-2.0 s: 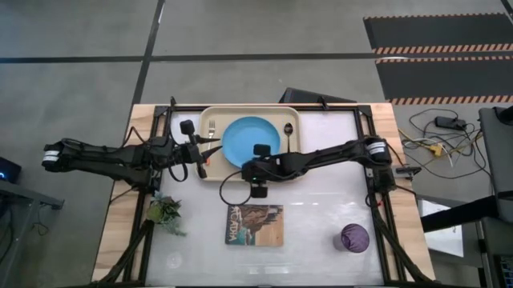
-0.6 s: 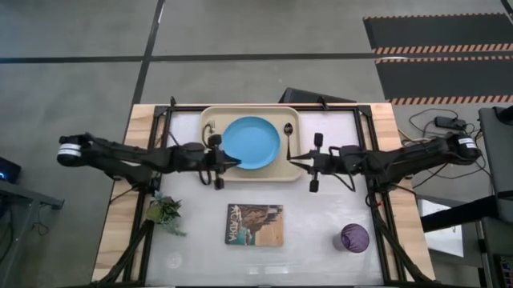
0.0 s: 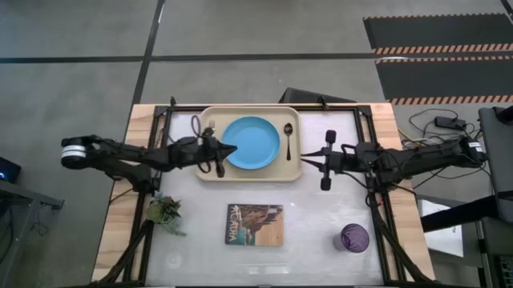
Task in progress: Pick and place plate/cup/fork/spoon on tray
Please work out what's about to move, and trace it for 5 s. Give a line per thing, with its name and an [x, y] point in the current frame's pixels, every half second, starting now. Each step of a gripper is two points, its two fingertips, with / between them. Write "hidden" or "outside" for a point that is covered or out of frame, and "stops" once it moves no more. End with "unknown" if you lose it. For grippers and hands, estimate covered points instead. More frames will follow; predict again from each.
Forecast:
robot's left gripper: [237, 148]/[237, 148] [244, 151]/[244, 151] [247, 167]/[247, 167] [246, 170]/[246, 170] [233, 161]/[233, 161] stops
robot's right gripper: [305, 156]/[305, 154] [306, 157]/[307, 155] [306, 156]/[307, 155] [308, 154]/[308, 152] [304, 188]/[303, 186] [338, 216]/[339, 215] [343, 245]/[344, 243] [353, 257]/[358, 253] [346, 260]/[353, 252] [342, 259]/[346, 254] [344, 254]/[344, 254]

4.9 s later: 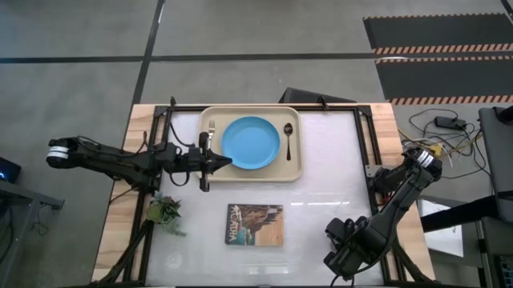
purple patterned cup: [347, 239] [332, 225] [296, 179] [271, 142] [273, 114] [283, 102] [284, 102] [283, 102] [281, 106] [279, 107] [278, 107]
robot's left gripper: [232, 160]/[232, 160] [224, 148]/[224, 148] [211, 132]/[211, 132] [202, 131]/[202, 131] stops
robot's right gripper: [345, 256]/[345, 256] [332, 237]/[332, 237] [303, 188]/[303, 188] [273, 145]/[273, 145] [273, 117]/[273, 117] [282, 109]/[282, 109] [282, 107]/[282, 107] [281, 107]/[281, 107] [279, 109]/[279, 109] [276, 111]/[276, 111] [274, 111]/[275, 107]

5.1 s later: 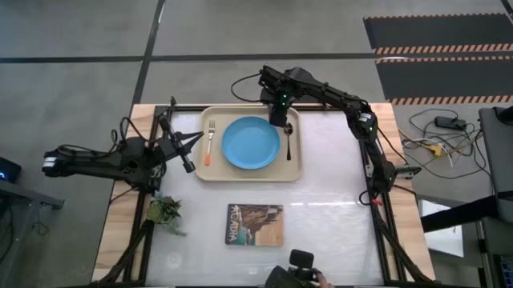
robot's left gripper: [203, 133]/[203, 133] [203, 133]/[203, 133] [203, 133]/[203, 133] [205, 136]/[205, 136] [210, 171]/[210, 171] [198, 168]/[198, 168] [198, 171]/[198, 171] [204, 171]/[204, 171] stops
robot's right gripper: [274, 111]/[275, 107] [274, 110]/[275, 104] [271, 110]/[273, 104] [266, 147]/[266, 142] [299, 160]/[299, 158] [323, 161]/[322, 159] [332, 162]/[332, 160] [329, 166]/[329, 166] stops

